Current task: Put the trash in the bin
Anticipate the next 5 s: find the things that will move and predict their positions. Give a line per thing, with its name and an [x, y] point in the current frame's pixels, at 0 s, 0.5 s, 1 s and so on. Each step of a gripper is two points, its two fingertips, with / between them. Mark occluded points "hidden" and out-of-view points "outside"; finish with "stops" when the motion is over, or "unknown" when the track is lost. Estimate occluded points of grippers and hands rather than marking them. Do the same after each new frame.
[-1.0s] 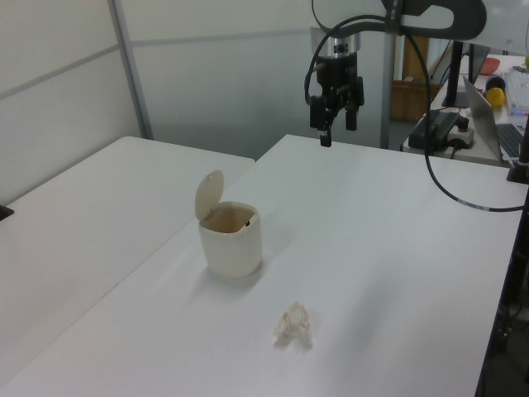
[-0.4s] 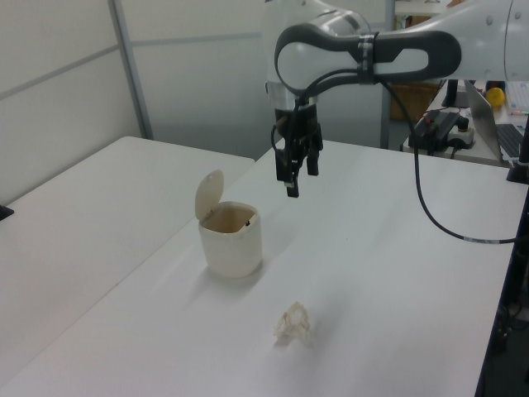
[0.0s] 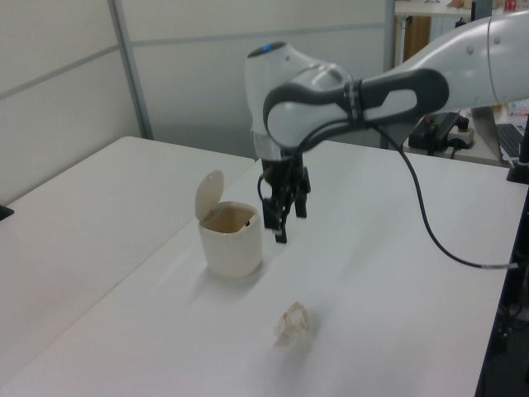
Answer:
crumpled white tissue: [293, 323] [293, 323] [293, 323] [293, 323] [289, 325] [264, 301] [241, 223] [236, 201] [232, 221] hidden hidden
gripper: [302, 217]/[284, 240] [301, 263]/[281, 290] [306, 293]/[287, 324] [306, 307]/[286, 339] [305, 324]/[292, 346] [271, 296]/[268, 299] [249, 223]/[246, 224] [251, 200]/[247, 201] [268, 187]/[245, 192] [301, 190]/[271, 209] [321, 177]/[299, 201]

